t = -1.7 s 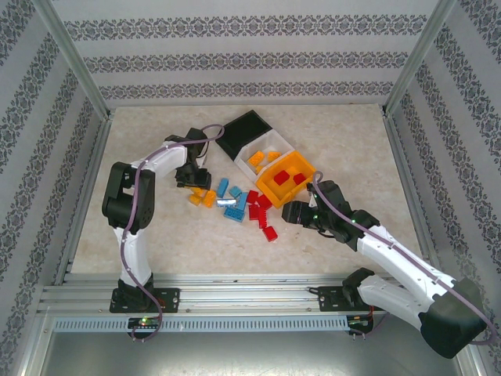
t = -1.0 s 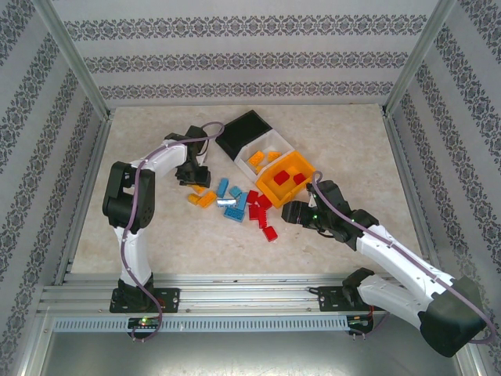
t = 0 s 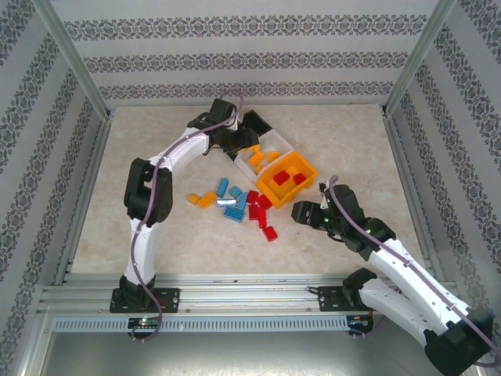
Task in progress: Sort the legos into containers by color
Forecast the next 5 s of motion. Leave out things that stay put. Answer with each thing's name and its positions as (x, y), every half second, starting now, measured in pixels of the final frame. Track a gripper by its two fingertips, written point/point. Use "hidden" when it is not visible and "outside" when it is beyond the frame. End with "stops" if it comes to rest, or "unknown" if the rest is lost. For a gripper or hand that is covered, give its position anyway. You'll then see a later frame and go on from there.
yellow lego brick: (254, 147) (260, 152) (265, 157) (268, 160) stops
robot's left gripper: (246, 147)/(255, 143) (248, 150)/(260, 145) (245, 150)/(259, 144) (210, 162)/(230, 161) (181, 200)/(204, 201) (178, 202)/(202, 204) (176, 204)/(200, 205) (178, 204)/(202, 205) (196, 203)/(220, 206) (190, 207)/(217, 209) (175, 212)/(202, 205)
robot's right gripper: (295, 209)/(311, 214) (296, 211)/(312, 215) (292, 215)/(308, 219) (272, 239)/(289, 238) (261, 242)/(278, 237) (260, 239)/(276, 232) (264, 238)/(276, 233) (271, 229)/(276, 226) (288, 190)/(294, 189) (288, 180)/(299, 179) (267, 202)/(283, 198)

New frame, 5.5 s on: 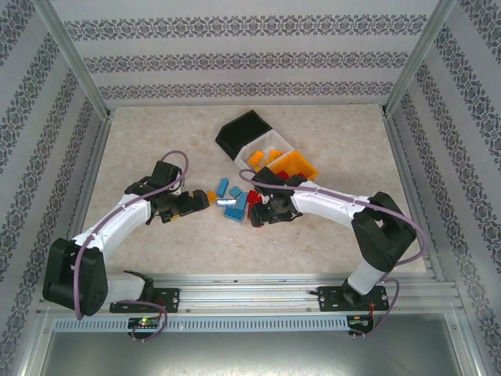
small yellow lego brick: hidden hidden hidden hidden (194, 199) (194, 199) (192, 200) (192, 196) (207, 165) (248, 144) (265, 146)
narrow red lego brick: (259, 218) (260, 218) hidden hidden hidden (279, 189) stops
robot's left gripper: (180, 214)/(204, 205) (179, 214)/(204, 206) (180, 214)/(205, 206) (182, 215)/(207, 206) (182, 201)/(202, 195) (184, 200)/(199, 196) (187, 203)/(196, 200) (186, 200)/(196, 197) (201, 164)/(210, 160) (246, 146)/(255, 140) (245, 143)/(259, 137)
robot's right gripper: (257, 221)/(273, 218) (255, 220)/(264, 219) (262, 215)/(268, 215) (282, 185)/(287, 185) (283, 176)/(294, 176) (284, 178)/(295, 178) (284, 181)/(295, 182) (284, 183)/(295, 183) (288, 186)/(299, 186) (292, 192)/(304, 193) (293, 194)/(305, 196)

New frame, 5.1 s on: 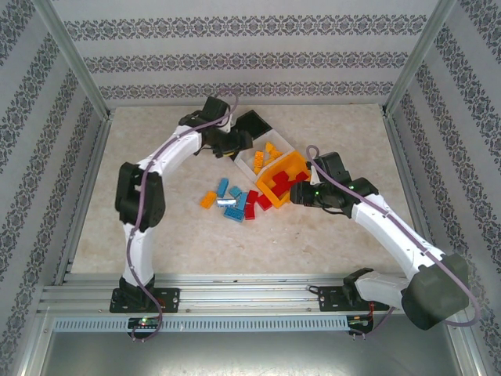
long yellow lego brick: (208, 199) (208, 199) hidden (207, 200) (203, 199) (199, 199) (200, 198) (203, 191) (206, 184) (224, 170) (262, 148)
robot's left gripper: (233, 152)/(249, 147) (188, 193)/(209, 197) (190, 201)/(210, 205) (197, 201)/(212, 205) (198, 201)/(208, 203) (194, 192)/(204, 192) (190, 187)/(205, 186) (188, 201)/(203, 201) (192, 203)/(200, 203) (228, 155)/(236, 153) (255, 152)/(266, 147)
robot's right gripper: (293, 195)/(305, 196) (282, 202)/(295, 202) (282, 203)/(295, 203) (282, 204)/(296, 205) (282, 204)/(296, 205) (283, 204)/(296, 205) (283, 205)/(297, 206) (283, 204)/(296, 205) (282, 204)/(296, 205) (289, 202)/(302, 204) (289, 202)/(303, 204)

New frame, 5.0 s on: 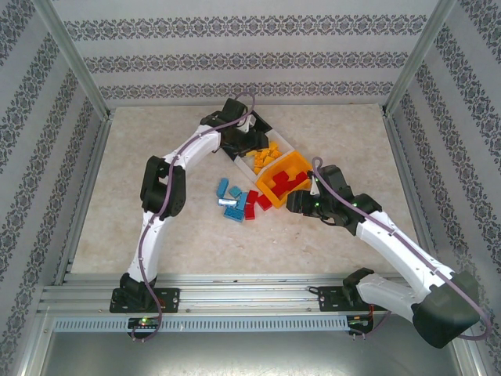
narrow blue lego brick: (222, 187) (222, 187) (222, 187) (221, 188) (220, 188) (217, 188) (214, 186) (231, 139) (247, 133) (255, 132) (255, 132)
robot's left gripper: (255, 152)/(266, 147) (237, 154)/(252, 151) (200, 186)/(220, 185) (209, 184)/(226, 185) (211, 186)/(226, 188) (216, 190)/(222, 191) (212, 189)/(217, 187) (229, 135)/(233, 132) (235, 129)/(242, 122) (231, 133)/(242, 124) (207, 152)/(230, 149)
robot's right gripper: (289, 202)/(303, 204) (283, 207)/(297, 209) (264, 212)/(279, 212) (264, 209)/(279, 209) (265, 210)/(281, 210) (269, 209)/(285, 209) (277, 208)/(291, 211) (276, 209)/(290, 212) (284, 207)/(298, 211) stops

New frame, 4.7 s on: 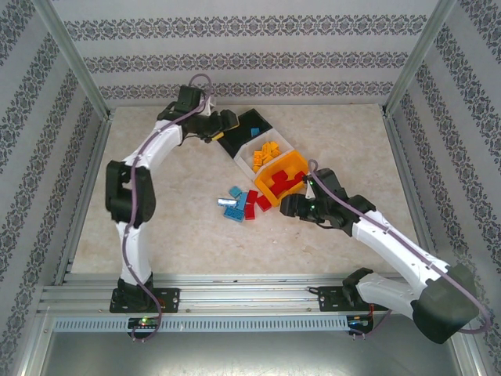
shiny blue lego brick: (227, 203) (227, 203) hidden hidden (227, 203) (227, 204) (218, 205) (220, 178) (236, 134) (233, 136) (231, 135)
robot's left gripper: (222, 134)/(236, 125) (209, 172)/(234, 175) (210, 203)/(235, 211) (214, 202)/(237, 209) (219, 198)/(239, 204) (220, 199)/(237, 203) (211, 201)/(228, 204) (212, 175)/(230, 178) (227, 129)/(245, 130) (225, 132)/(246, 133) (207, 166)/(232, 169)
robot's right gripper: (283, 207)/(298, 210) (277, 211)/(292, 213) (276, 217)/(291, 219) (277, 215)/(293, 218) (275, 213)/(290, 215) (275, 212)/(290, 214) (274, 211)/(289, 213) (275, 210)/(290, 212) (278, 209)/(293, 211) (280, 212)/(295, 215) (277, 214)/(292, 217)

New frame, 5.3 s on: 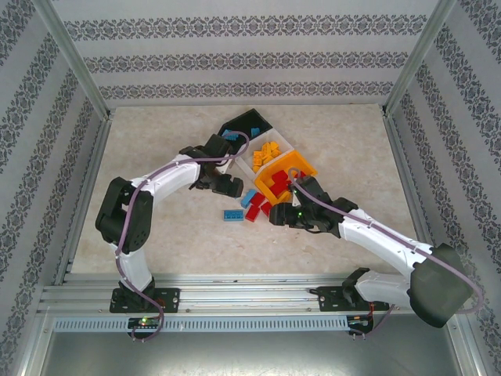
red lego brick: (268, 209) (268, 209) (268, 209) (268, 209) (268, 209) hidden hidden hidden hidden (280, 185) (280, 185)
small square blue lego brick: hidden (235, 192) (235, 192) (232, 193) (224, 191) (219, 170) (231, 149) (243, 129) stops
robot's left gripper: (213, 187)/(236, 192) (225, 190)/(243, 195) (227, 188)/(243, 192) (230, 190)/(239, 193) (220, 190)/(228, 192) (215, 164)/(224, 164) (227, 144)/(235, 142) (233, 122)/(244, 118) (227, 129)/(247, 120) (219, 176)/(243, 183) (226, 196)/(241, 215)
robot's right gripper: (272, 217)/(287, 219) (274, 215)/(289, 217) (274, 216)/(289, 217) (273, 220)/(288, 222) (268, 219)/(283, 216) (265, 218)/(279, 214) (269, 215)/(276, 212) (274, 216)/(281, 214) (282, 183)/(289, 183) (277, 181)/(290, 181) (286, 198)/(300, 198)

